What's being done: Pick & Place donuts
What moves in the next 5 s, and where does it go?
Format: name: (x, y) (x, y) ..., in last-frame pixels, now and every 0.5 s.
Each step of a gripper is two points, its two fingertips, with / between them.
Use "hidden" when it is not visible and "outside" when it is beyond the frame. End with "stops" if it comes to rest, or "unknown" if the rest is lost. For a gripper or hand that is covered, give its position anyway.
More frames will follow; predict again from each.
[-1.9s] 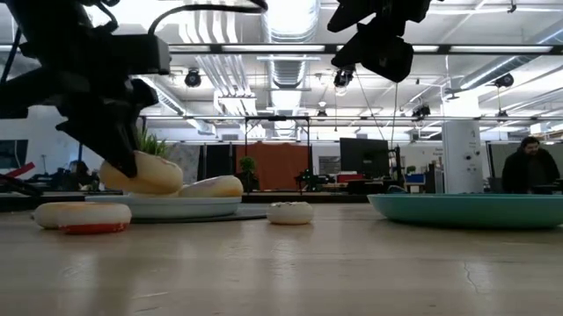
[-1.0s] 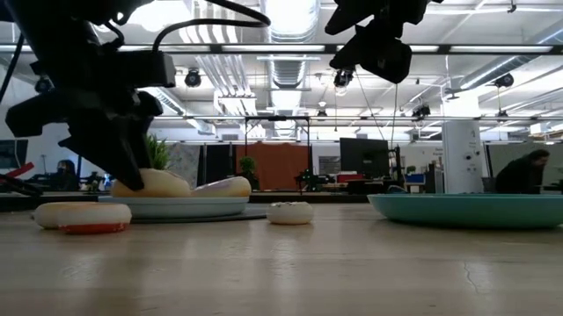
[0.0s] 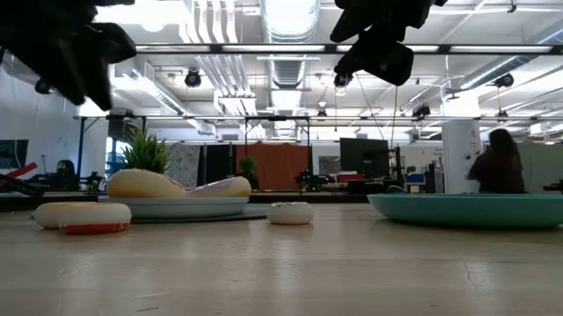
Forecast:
small red-iced donut: (94, 219) (94, 219) (95, 196) (119, 91) (214, 26) (251, 1) (254, 5) (261, 11) (291, 33) (409, 130) (466, 172)
robot's left gripper: (103, 104)/(83, 100) (82, 177)/(42, 185) (82, 212)/(69, 217) (125, 28)/(125, 28) outside outside outside outside outside (260, 22)/outside (245, 27)/outside
robot's right gripper: (336, 43)/(339, 70) (335, 62)/(338, 84) (334, 64)/(338, 86) (308, 13)/(301, 35) outside outside outside outside (286, 20)/(286, 21) (439, 124)/(439, 124) (476, 168)/(476, 169)

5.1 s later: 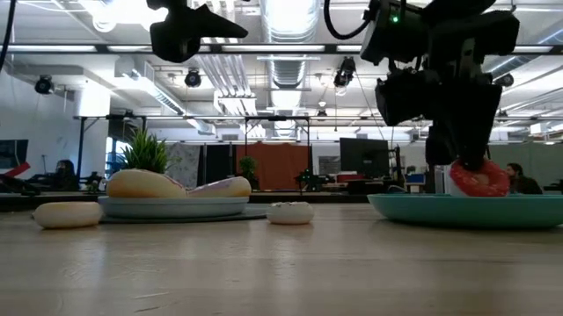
small red-iced donut: (478, 180) (462, 199) stops
small white sprinkled donut: (290, 213) (290, 213) (290, 213) (290, 213) (290, 213) (290, 213) (293, 213) (355, 164) hidden hidden hidden
robot's left gripper: (243, 28)/(248, 0) (243, 30)/(249, 3) (243, 32)/(248, 5) (231, 28)/outside outside outside outside outside outside stops
robot's right gripper: (474, 170)/(474, 172) (467, 195)/(465, 202) (462, 173)/(448, 179) (369, 140)/(342, 145) (298, 194)/(287, 188) (296, 203)/(290, 199) (300, 215)/(295, 213) (337, 149)/(337, 149) (438, 186)/(438, 186) (439, 189)/(439, 189) (448, 199)/(447, 198)

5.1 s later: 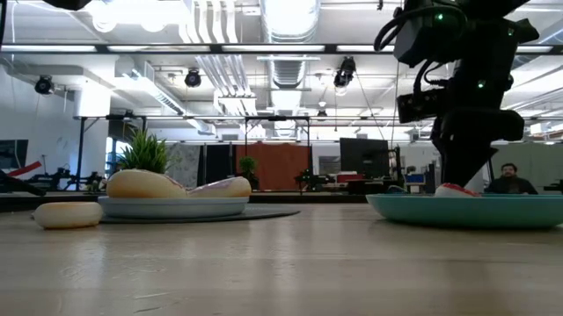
small yellow donut: (69, 215) (69, 215) (69, 215) (72, 211) (78, 205) (84, 199) (186, 26) (274, 27) (296, 35) (309, 38) (426, 110)
robot's left gripper: outside (127, 2)/outside (73, 148)/(57, 145) (69, 190)/(59, 194) (80, 214)/(75, 219) (85, 193)/(85, 193) outside (269, 11)/(269, 11) (288, 15)/(288, 15) (291, 13)/(291, 11) (278, 54)/(283, 32)
robot's right gripper: (448, 199)/(446, 198) (422, 138)/(414, 140) (398, 111)/(393, 113) (400, 114)/(395, 116) (400, 114)/(395, 116) (398, 113)/(394, 115) (346, 54)/(334, 61) (317, 26)/(304, 35) (311, 25)/(302, 34) (308, 35)/(306, 38) (429, 107)/(428, 107)

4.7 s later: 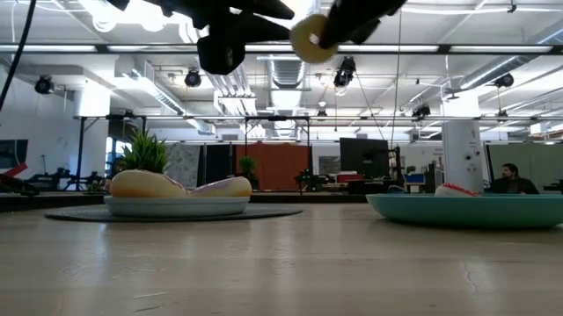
small red-iced donut: (459, 197) (459, 197) (482, 197) (487, 197) (487, 197) (486, 197) (537, 197) (558, 201) stops
small yellow donut: (314, 39) (500, 158) (552, 182) (559, 192) hidden hidden hidden hidden hidden hidden hidden
teal plate: (473, 211) (473, 211) (508, 214) (517, 215) (517, 215) (517, 215) (538, 215) (555, 215) (560, 215) stops
robot's left gripper: (288, 30)/(290, 18) (273, 61)/(278, 39) (264, 72)/(268, 50) (263, 78)/(269, 57) (263, 78)/(269, 58) (262, 77)/(267, 56) (259, 79)/(264, 59) (257, 83)/(262, 62) (257, 78)/(262, 58) (242, 7)/outside outside
robot's right gripper: (322, 47)/(322, 47) (520, 149)/(519, 150) outside outside outside (475, 179)/(464, 182) (531, 182)/(515, 190) outside (546, 166)/(526, 176) (491, 83)/(469, 99) outside/(453, 17)

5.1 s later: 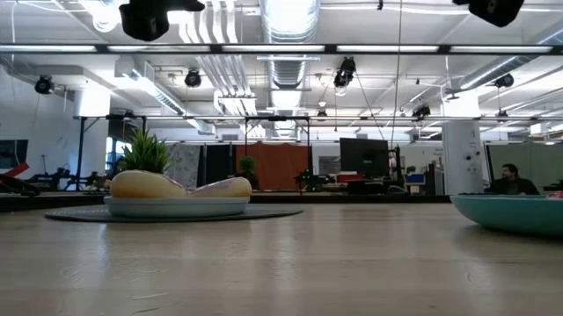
robot's left gripper: (200, 1)/outside outside (143, 35)/(129, 12) (145, 88)/(137, 70) (138, 68)/(130, 49) (140, 83)/(131, 72) (143, 84)/(135, 76) (145, 93)/(138, 85) stops
robot's right gripper: outside/(456, 1) outside (498, 4)/(484, 26) (494, 29)/(483, 48) (494, 30)/(483, 49) (493, 31)/(483, 48) (494, 30)/(483, 49) (494, 30)/(484, 48) (491, 29)/(480, 45) (521, 0)/(494, 13) (480, 53)/(461, 61)

